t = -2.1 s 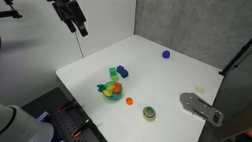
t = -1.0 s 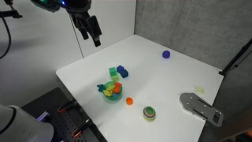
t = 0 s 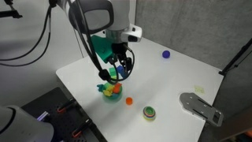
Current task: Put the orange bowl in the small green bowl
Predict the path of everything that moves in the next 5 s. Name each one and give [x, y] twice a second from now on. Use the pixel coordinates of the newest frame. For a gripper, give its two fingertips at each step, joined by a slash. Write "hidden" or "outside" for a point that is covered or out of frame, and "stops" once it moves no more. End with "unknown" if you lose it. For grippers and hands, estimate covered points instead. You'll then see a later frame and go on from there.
gripper: [125, 74]/[116, 63] [130, 89]/[121, 78] [136, 96]/[127, 86] [137, 96]/[129, 86] [137, 102]/[129, 93] [136, 107]/[129, 98] [137, 109]/[129, 100] [135, 109]/[130, 103] [133, 107]/[132, 105] [135, 103]/[135, 103] [138, 102]/[136, 100]

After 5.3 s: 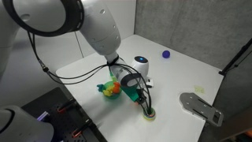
small orange bowl: [137, 101] [136, 101] [137, 100] [137, 99] [145, 99] [150, 100] [150, 104] [150, 109] stops
gripper: [139, 104]/[134, 98] [140, 103]/[132, 95] [141, 102]/[133, 95] [140, 100]/[136, 96] [147, 97]/[142, 92] [154, 103]/[149, 98] [155, 110]/[150, 104] [153, 112]/[148, 105] [152, 113]/[147, 106] [155, 113]/[146, 102] [154, 107]/[145, 97]

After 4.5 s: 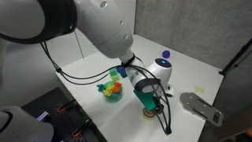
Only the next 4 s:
gripper: [155, 113]/[146, 102] [154, 107]/[145, 97] [153, 104]/[144, 95] [152, 107]/[142, 98] [151, 108]/[141, 99] [148, 109]/[139, 100] [144, 103]/[135, 94] [133, 88]/[124, 80] [120, 72]/[111, 65]

